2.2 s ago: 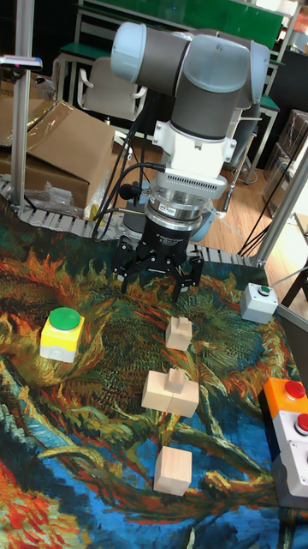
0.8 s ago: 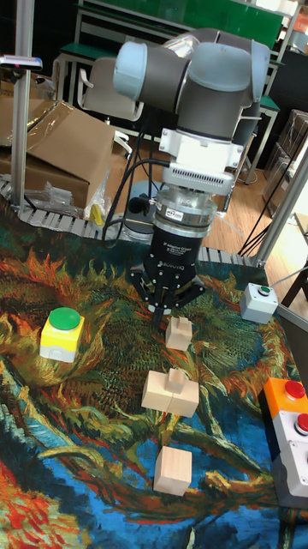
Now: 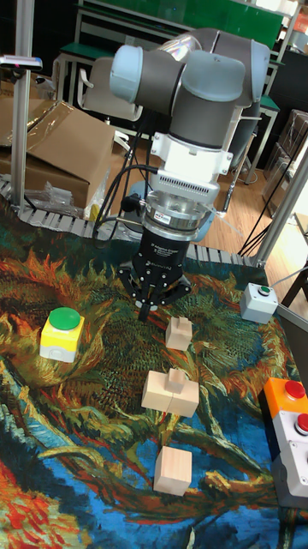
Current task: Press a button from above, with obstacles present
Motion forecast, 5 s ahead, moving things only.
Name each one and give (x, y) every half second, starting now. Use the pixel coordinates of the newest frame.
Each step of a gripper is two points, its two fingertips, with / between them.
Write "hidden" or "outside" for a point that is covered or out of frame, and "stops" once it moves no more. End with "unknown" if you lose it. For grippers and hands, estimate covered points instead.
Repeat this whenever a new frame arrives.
black two-finger gripper: (141, 320)/(144, 321) (137, 319)/(141, 320) (133, 319)/(137, 320) (129, 321)/(133, 322) (124, 318)/(128, 319) (117, 313)/(121, 314) (110, 312)/(114, 313) (104, 314)/(108, 315) (98, 316)/(101, 317) (87, 315)/(91, 316) (79, 316)/(83, 316)

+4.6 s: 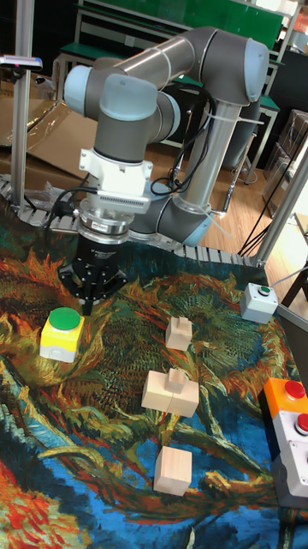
black two-finger gripper: (85, 315)/(89, 316) (77, 316)/(81, 316) (70, 316)/(74, 317) (63, 317)/(67, 317) (63, 319)/(67, 319) (63, 320)/(66, 321) (65, 310)/(69, 311) (71, 308)/(75, 308) (80, 310)/(84, 311) (88, 313)/(92, 314) (107, 327)/(111, 328)

